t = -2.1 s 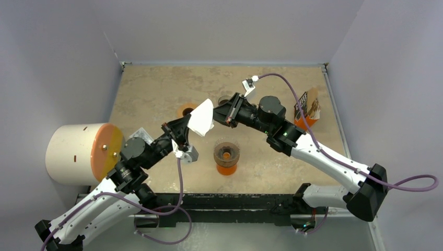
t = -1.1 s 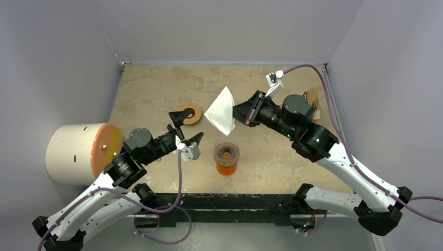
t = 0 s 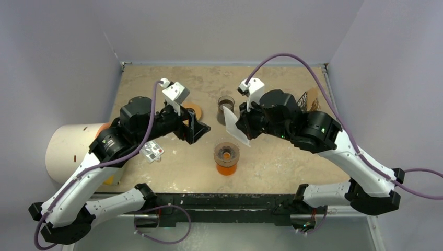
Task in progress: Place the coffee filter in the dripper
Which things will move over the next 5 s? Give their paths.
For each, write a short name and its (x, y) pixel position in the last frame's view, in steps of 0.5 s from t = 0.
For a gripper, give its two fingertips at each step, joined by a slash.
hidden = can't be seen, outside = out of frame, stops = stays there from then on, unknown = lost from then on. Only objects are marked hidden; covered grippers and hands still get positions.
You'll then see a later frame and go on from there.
white paper coffee filter: (236, 126) (233, 132) hidden hidden (221, 127) (219, 137) (219, 145) (221, 151) stops
robot's left gripper: (197, 115)/(210, 127) (218, 127)/(219, 127) (224, 123)/(225, 123) (225, 123)/(225, 123) (221, 125)/(222, 125) (216, 131)/(216, 131) (219, 141)/(220, 142) (219, 146)/(219, 146) (222, 148)/(223, 149) (222, 146)/(224, 147) (226, 148)/(228, 149)
robot's right gripper: (236, 124)/(236, 124) (233, 131)/(233, 131) (224, 131)/(224, 131) (226, 123)/(226, 123) (228, 121)/(228, 121) (224, 130)/(224, 130) (224, 141)/(224, 141) (228, 147)/(228, 147) stops

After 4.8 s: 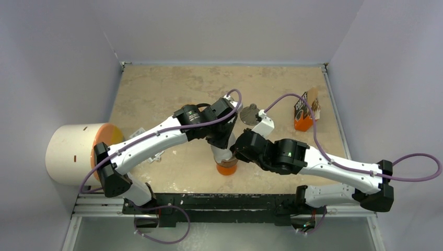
robot's left gripper: (225, 146)/(227, 147) (225, 150)/(227, 151) (226, 152)/(228, 153) (223, 151)/(229, 154) (222, 151)/(231, 156) (227, 153)/(228, 154) (226, 155)/(227, 156) (225, 156)/(228, 158) (224, 154)/(231, 157) (227, 155)/(229, 156) (230, 152)/(231, 152)
robot's right gripper: (231, 147)/(231, 147) (234, 146)/(234, 146) (236, 145)/(236, 146) (239, 143)/(243, 145) (252, 142)/(257, 144) stops

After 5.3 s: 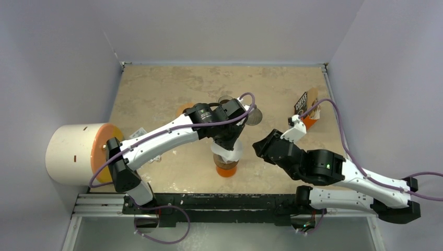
white paper coffee filter: (227, 149) (227, 148) (226, 148) (226, 148) (226, 148) (217, 142) (205, 135) (194, 128) (180, 123) (172, 121) (172, 121)
dripper with orange base: (226, 160) (226, 160) (226, 160) (226, 160) (226, 160) (217, 155) (207, 148) (196, 142) (185, 137) (178, 135) (178, 135)
smoky glass carafe: (226, 110) (226, 110) (226, 110) (226, 110) (226, 110) (226, 110) (226, 110) (226, 110) (222, 106) (219, 104) (219, 103)
robot's left gripper: (232, 148)/(232, 149) (226, 134)/(226, 135) (210, 124)/(210, 125) (203, 123)/(203, 123) (200, 125)/(200, 125) (200, 125)/(201, 126) (200, 125)/(200, 126) stops
robot's right gripper: (254, 144)/(260, 146) (258, 148)/(258, 148) (249, 164)/(249, 164) (240, 173)/(240, 173) (231, 172)/(231, 172) (225, 170)/(225, 170) (211, 164)/(211, 164) (195, 160)/(195, 160) (182, 155)/(182, 155) (174, 152)/(174, 152) (184, 160)/(184, 160)

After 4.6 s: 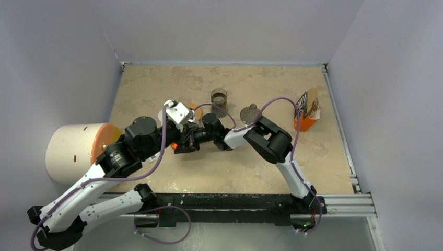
smoky glass carafe: (219, 103) (219, 103) (219, 103) (219, 103) (219, 103) (219, 103) (219, 103) (219, 103) (219, 104) (219, 107) (229, 112)
robot's left gripper: (197, 124)/(198, 124) (197, 124)/(197, 124) (193, 121)/(196, 124) (189, 118)/(198, 125) (183, 114)/(201, 128) (182, 113)/(201, 128) stops
robot's right gripper: (175, 153)/(175, 153) (186, 160)/(186, 160) (200, 159)/(202, 159) (219, 124)/(226, 124) (228, 100)/(239, 100) (225, 94)/(235, 95) (224, 95)/(233, 96) (225, 96)/(230, 97) (228, 97)/(228, 97) (229, 99)/(229, 99) (240, 105)/(240, 105)

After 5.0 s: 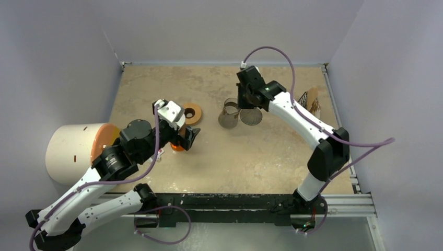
smoky glass carafe: (230, 113) (235, 136) (233, 152) (231, 159) stops
robot's right gripper: (241, 105)/(241, 105) (245, 126)/(245, 126) (240, 144)/(240, 144) (239, 149)/(239, 149) (235, 148)/(239, 146) (222, 124)/(232, 120) (207, 108)/(221, 105) (195, 108)/(212, 106) (190, 110)/(205, 108) (192, 112)/(205, 111) (193, 112)/(203, 111)

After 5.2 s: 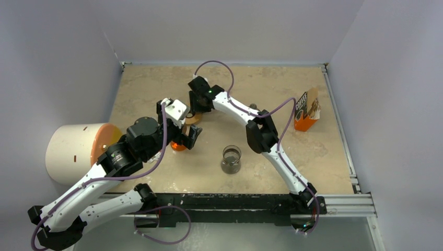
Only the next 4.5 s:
wooden ring holder: (190, 114) (190, 114) (197, 106) (215, 101) (231, 118) (238, 137) (234, 149) (232, 153) stops
robot's right gripper: (194, 112)/(202, 111) (195, 112)/(201, 111) (204, 103)/(211, 103) (221, 98)/(229, 98) (240, 115)/(247, 114) (245, 134)/(252, 131) (239, 146)/(246, 143) (235, 148)/(242, 144) stops

